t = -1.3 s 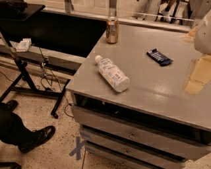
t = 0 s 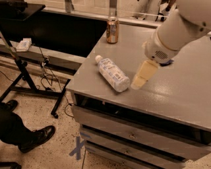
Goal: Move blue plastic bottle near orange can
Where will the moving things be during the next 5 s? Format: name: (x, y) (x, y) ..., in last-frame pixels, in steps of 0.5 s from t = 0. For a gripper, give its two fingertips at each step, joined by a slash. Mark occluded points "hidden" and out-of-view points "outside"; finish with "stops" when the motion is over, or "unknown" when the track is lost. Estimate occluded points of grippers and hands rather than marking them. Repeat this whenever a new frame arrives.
clear plastic bottle with blue label: (113, 74) (113, 74) (113, 74) (113, 74) (111, 70) (128, 57) (133, 53) (132, 51) (133, 45) (134, 39) (136, 38)
robot gripper with yellow fingers: (135, 87)/(145, 49) (115, 87)/(129, 53) (106, 88)/(121, 57) (105, 86)/(117, 64) (111, 74)/(116, 65) (126, 61)/(131, 53) (131, 57)/(136, 49) (130, 55)/(135, 47) (129, 49)/(135, 41) (129, 42)/(136, 35) (131, 40)/(138, 34)

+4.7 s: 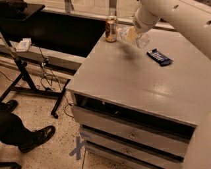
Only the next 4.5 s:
clear plastic bottle with blue label: (134, 37) (135, 37) (132, 36) (130, 35) (129, 36) (128, 37) (128, 39) (128, 41) stops
orange can: (111, 29) (111, 29) (111, 29) (111, 29) (109, 29) (108, 29) stops
robot gripper with yellow fingers: (129, 40)/(136, 34) (130, 40)/(137, 33) (126, 39)/(134, 32) (124, 38)/(131, 32) (123, 38)/(130, 32) (122, 38)/(129, 32) (117, 39)/(130, 29) (115, 39)/(132, 26) (121, 37)/(135, 26) (147, 34)/(155, 27)

